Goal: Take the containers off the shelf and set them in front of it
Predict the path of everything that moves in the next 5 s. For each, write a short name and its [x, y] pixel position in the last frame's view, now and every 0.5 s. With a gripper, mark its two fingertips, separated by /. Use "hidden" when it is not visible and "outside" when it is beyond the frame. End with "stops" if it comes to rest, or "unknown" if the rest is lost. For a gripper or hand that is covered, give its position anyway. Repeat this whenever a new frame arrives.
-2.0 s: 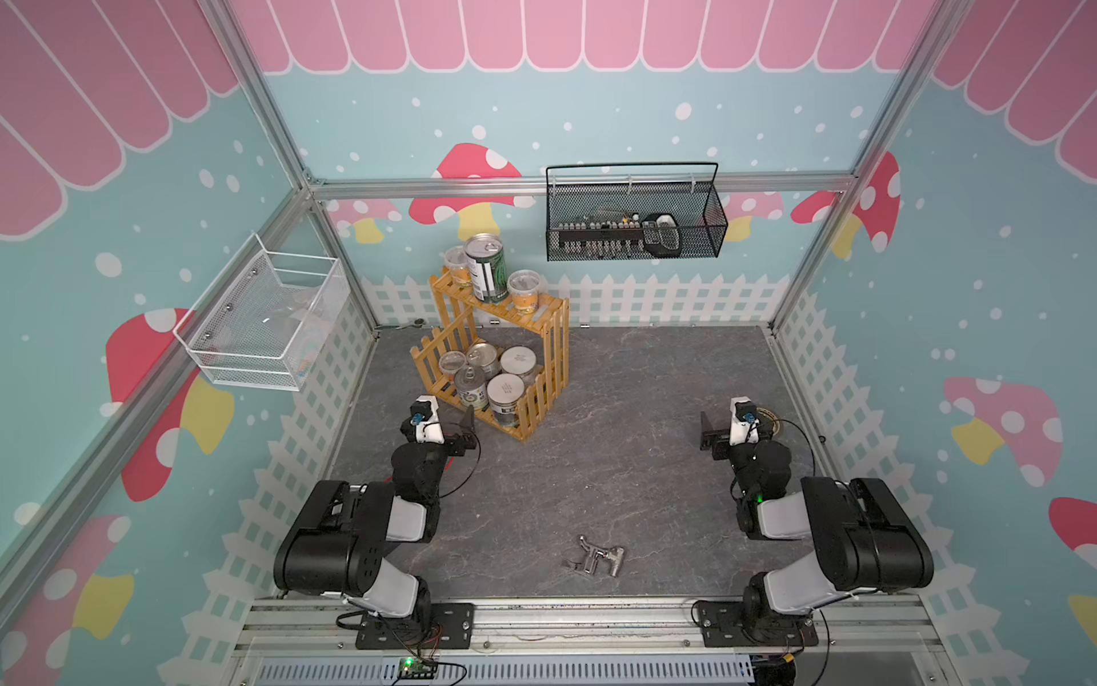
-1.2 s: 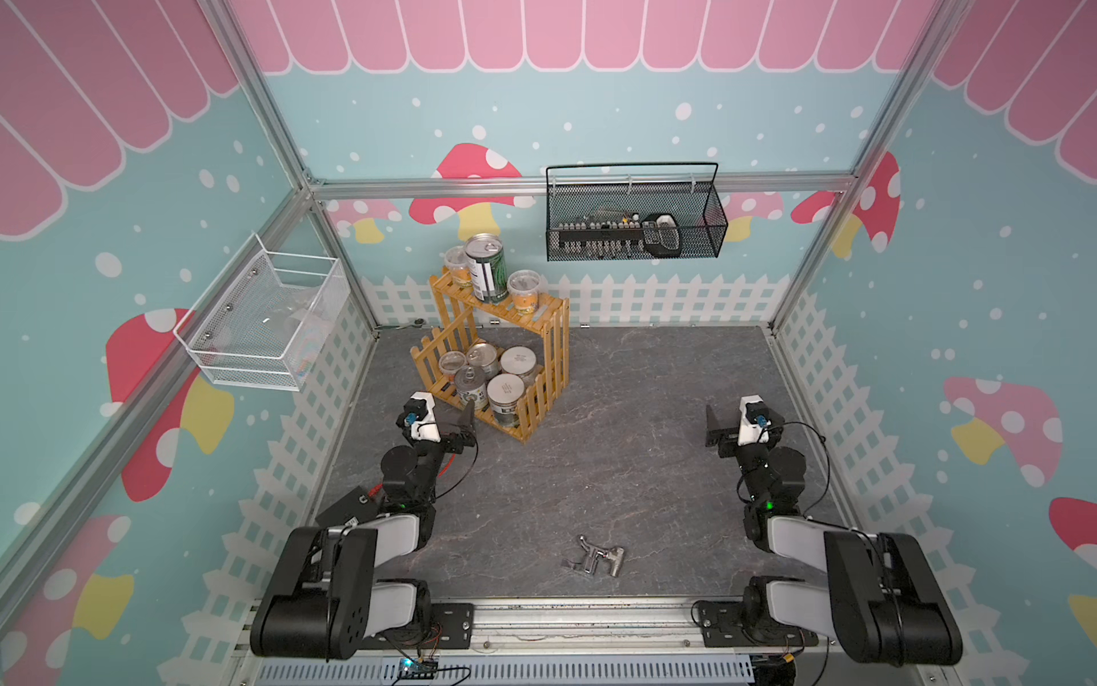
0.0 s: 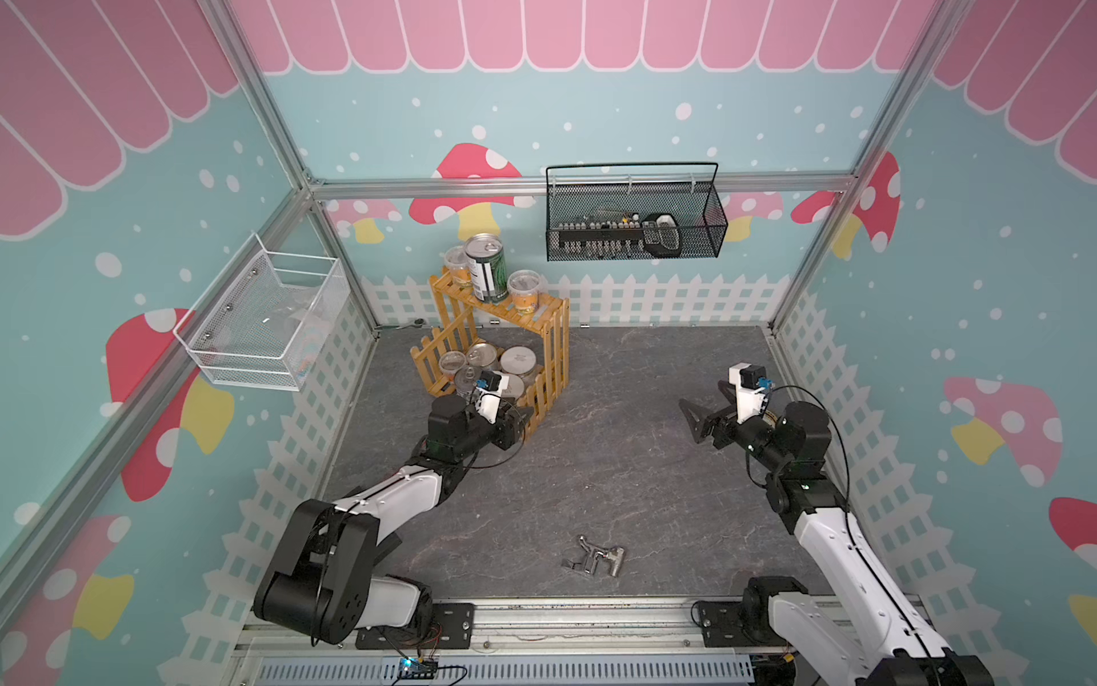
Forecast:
wooden two-tier shelf: [494, 353] [494, 353] [498, 354] [522, 357] [551, 361] [573, 364] stops
small clear tub with orange contents: [458, 264] [458, 264] [462, 265] [487, 272] [515, 276] [539, 278] stops
tall green and white can: [487, 268] [487, 268] [492, 269] [518, 277] [548, 279] [573, 278] stops
small clear tub with orange contents: [524, 290] [524, 290] [530, 291] [558, 297] [591, 297] [616, 297] stops
white-lidded jar with pale label: [506, 398] [506, 398] [512, 398] [538, 404] [570, 407] [593, 408] stops
white-lidded jar with green label: [519, 369] [519, 369] [524, 370] [547, 376] [574, 377] [595, 377] stops
small clear tub with red contents: [454, 367] [454, 367] [458, 369] [478, 377] [504, 385] [525, 386] [526, 386] hidden [528, 386] stops
dark-topped tin can: [471, 386] [471, 386] [476, 388] [500, 397] [531, 402] [552, 403] stops
silver-topped tin can: [483, 362] [483, 362] [487, 364] [509, 371] [533, 376] [552, 376] stops
robot's left gripper: [515, 401]/[533, 410] [523, 399]/[531, 403] [526, 398]/[532, 401] [560, 410]/[565, 413] [601, 406]/[607, 408] [624, 406]/[635, 410] [619, 400]/[649, 410] [534, 373]/[563, 381] [490, 373]/[515, 377] [499, 374]/[508, 375] [504, 374]/[508, 375]
robot's right gripper: [681, 401]/[718, 384] [682, 400]/[719, 385] [682, 400]/[719, 385] [683, 394]/[721, 381] [684, 390]/[722, 380] [687, 387]/[726, 378] [685, 388]/[723, 381] [656, 374]/[695, 374] [635, 380]/[677, 382] [616, 391]/[658, 394] [606, 391]/[641, 396]

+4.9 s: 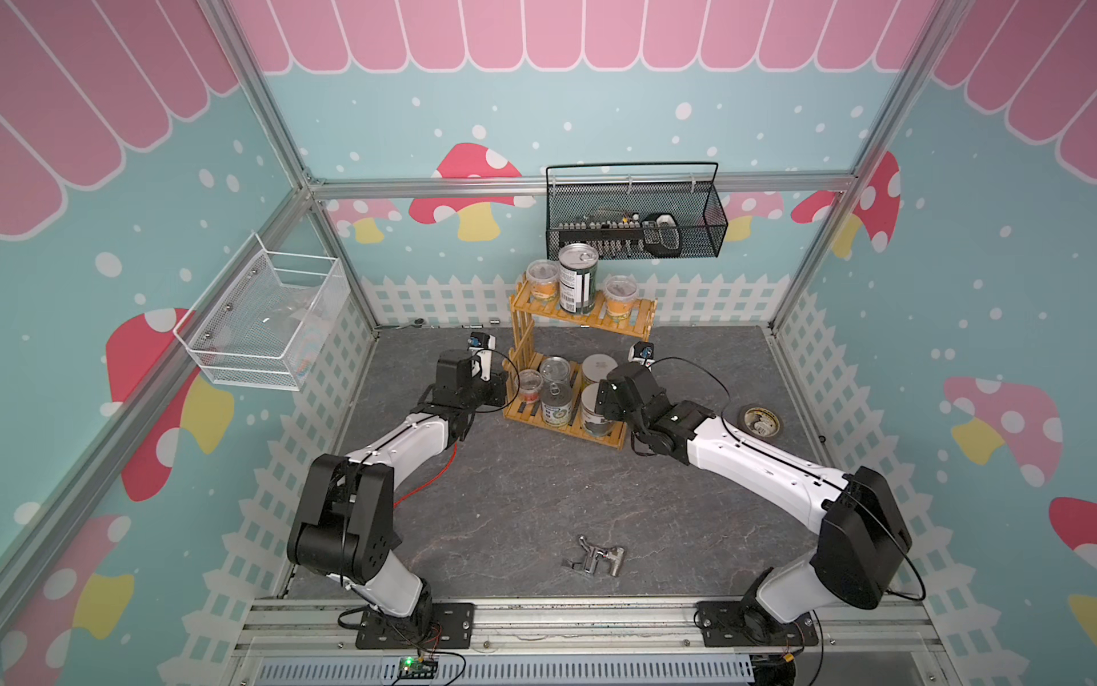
wooden two-tier shelf: [576, 364] [578, 364] [578, 364] [578, 364] [591, 357] stops
white-lidded jar with pale label: [598, 406] [600, 408] [606, 406] [612, 403] [622, 397] stops
small clear tub with red contents: [530, 386] [531, 388] [533, 394] [535, 401] [546, 393] stops
dark-topped tin can: [557, 403] [559, 405] [563, 407] [567, 410] [580, 402] stops
robot's left gripper: [503, 374]/[507, 375] [505, 378]/[510, 378] [505, 395]/[510, 395] [515, 400]/[521, 400] [527, 388]/[532, 388] [529, 387]/[537, 387] [525, 390]/[545, 391] [519, 383]/[538, 384] [513, 333]/[547, 344] [527, 278]/[562, 298] [538, 270]/[571, 288]
robot's right gripper: [603, 387]/[641, 393] [621, 400]/[637, 402] [633, 399]/[639, 399] [642, 387]/[648, 387] [652, 382]/[658, 382] [654, 381]/[661, 381] [655, 374]/[675, 374] [653, 370]/[681, 371] [640, 370]/[685, 356] [646, 363]/[687, 337] [656, 337]/[694, 311]

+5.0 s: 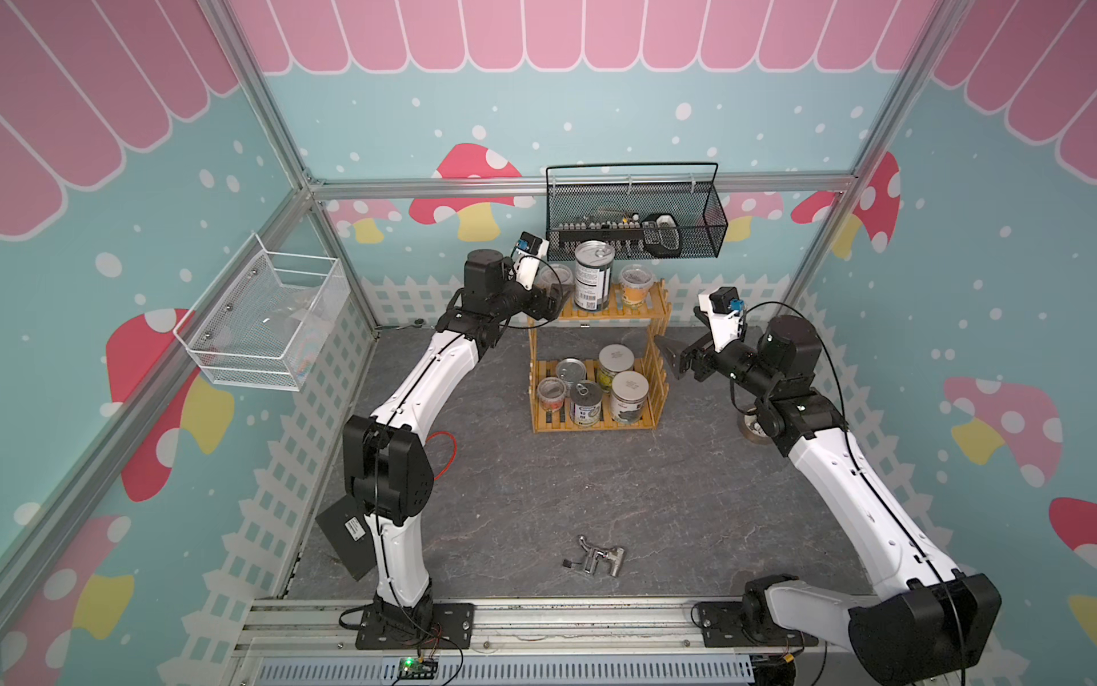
small clear tub with orange contents: [555, 281] [554, 283] [551, 332] [548, 381] [545, 430] [534, 444] [528, 452] stops
robot's left gripper: [538, 270]/[571, 288] [545, 271]/[568, 284] [543, 272]/[566, 285] [537, 307]/[563, 324] [534, 422]/[560, 436] [519, 446]/[546, 453] [515, 447]/[542, 452] [513, 448]/[547, 452] [505, 420]/[548, 427] [524, 314]/[569, 331] [565, 263]/[607, 281]
robot's right gripper: [656, 337]/[694, 311] [655, 330]/[692, 304] [652, 331]/[688, 304] [649, 337]/[682, 308] [644, 364]/[673, 335] [643, 369]/[671, 340] [642, 371]/[670, 341] [642, 370]/[671, 341] [643, 370]/[672, 340] [648, 363]/[681, 336] [652, 354]/[688, 328]

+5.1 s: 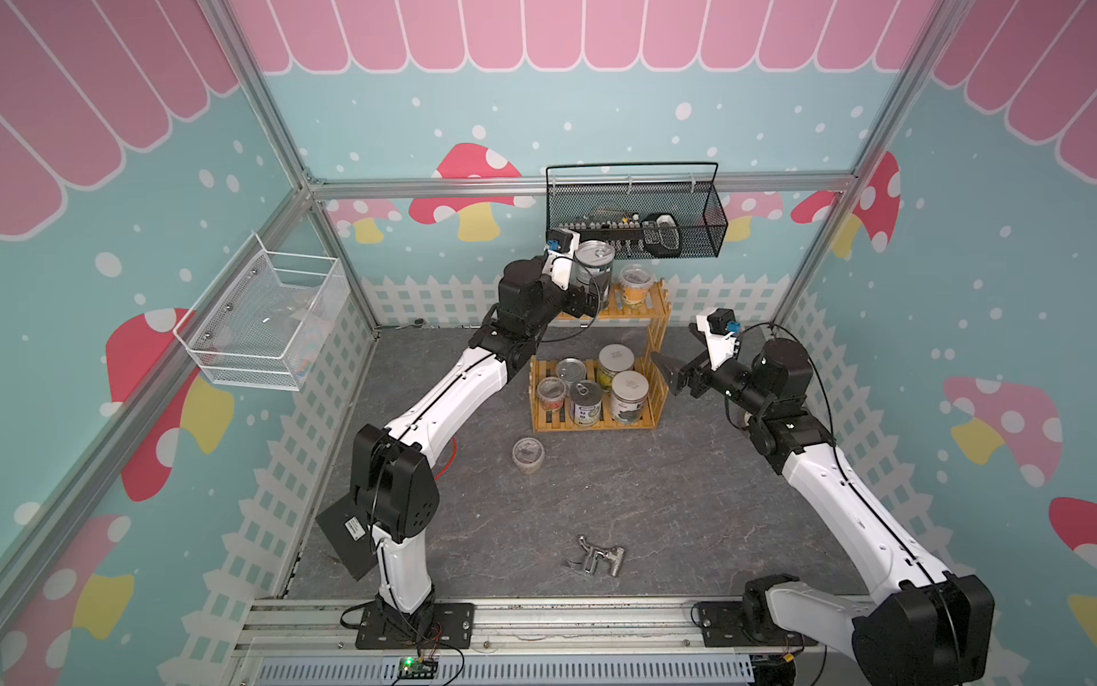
tall green and white can: [593, 274] [593, 274] [591, 274] [584, 304] [582, 409] [588, 442] stops
robot's left gripper: [566, 257]/[609, 275] [578, 244]/[617, 261] [583, 246]/[613, 259] [576, 274]/[609, 291] [570, 393]/[603, 410] [574, 428]/[606, 439] [579, 424]/[610, 433] [575, 421]/[612, 432] [571, 407]/[615, 421] [551, 369]/[594, 385] [526, 349]/[565, 366]
robot's right gripper: [653, 354]/[689, 328] [653, 351]/[689, 325] [655, 348]/[691, 322] [654, 349]/[689, 322] [649, 362]/[682, 337] [648, 371]/[680, 346] [648, 371]/[680, 346] [648, 371]/[681, 346] [651, 350]/[684, 325] [638, 302]/[676, 284] [619, 283]/[658, 266]

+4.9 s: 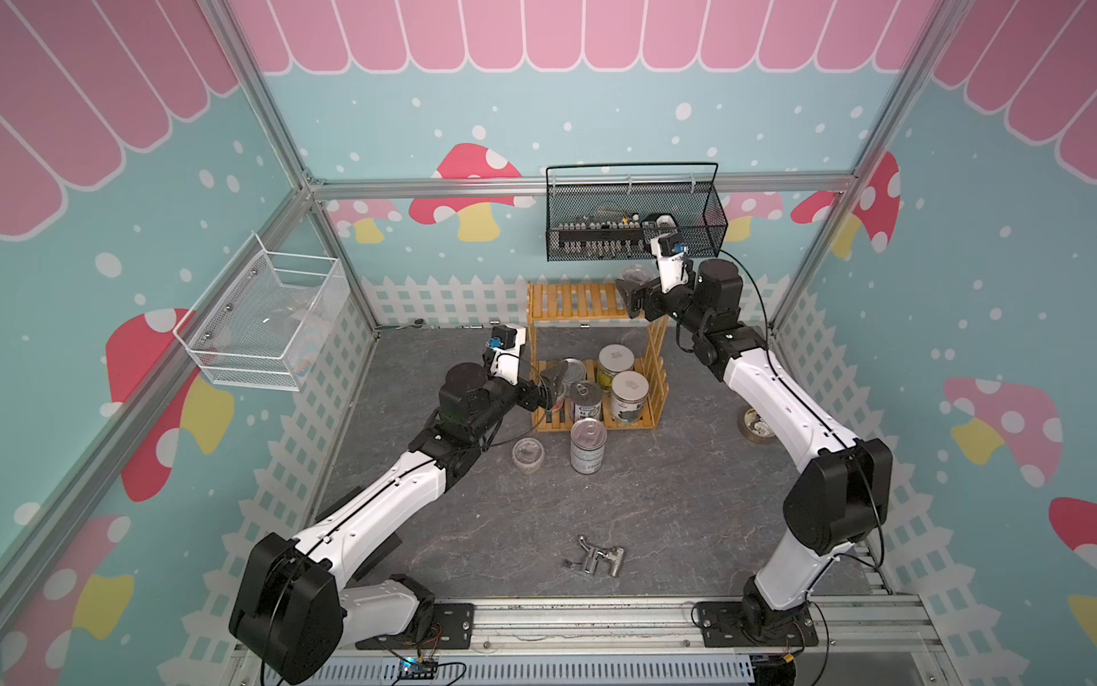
small clear tub with orange contents: [636, 285] [636, 285] [636, 288] [631, 321] [641, 406] [644, 450] stops
robot's right gripper: [618, 281]/[658, 263] [621, 281]/[657, 268] [622, 283]/[652, 270] [621, 312]/[648, 295] [628, 413]/[652, 390] [631, 459]/[655, 441] [630, 455]/[656, 442] [629, 457]/[656, 444] [625, 457]/[660, 442] [629, 424]/[667, 408] [606, 401]/[646, 399]

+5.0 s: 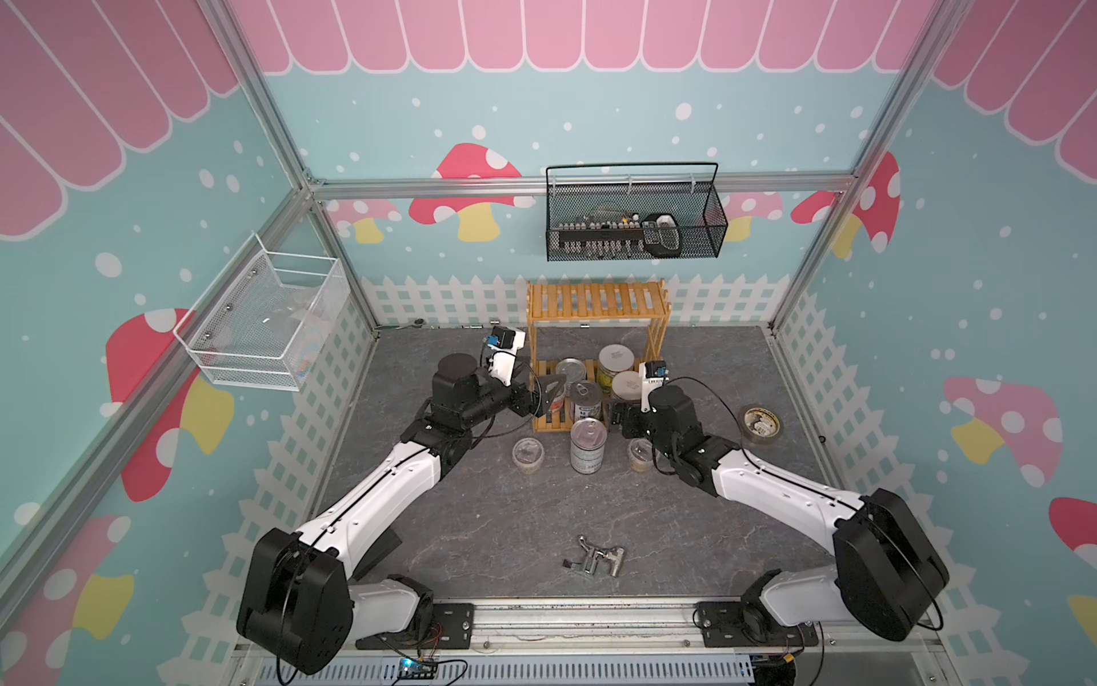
white-lidded jar with pale label: [627, 396] [627, 396] hidden hidden hidden [626, 396] [631, 397] [658, 401] [691, 444] stops
robot's right gripper: [606, 401]/[646, 399] [603, 390]/[644, 397] [609, 391]/[649, 401] [609, 381]/[649, 392] [612, 378]/[646, 388] [614, 385]/[650, 391] [610, 385]/[648, 384] [641, 398]/[684, 394] [679, 436]/[719, 440] stops

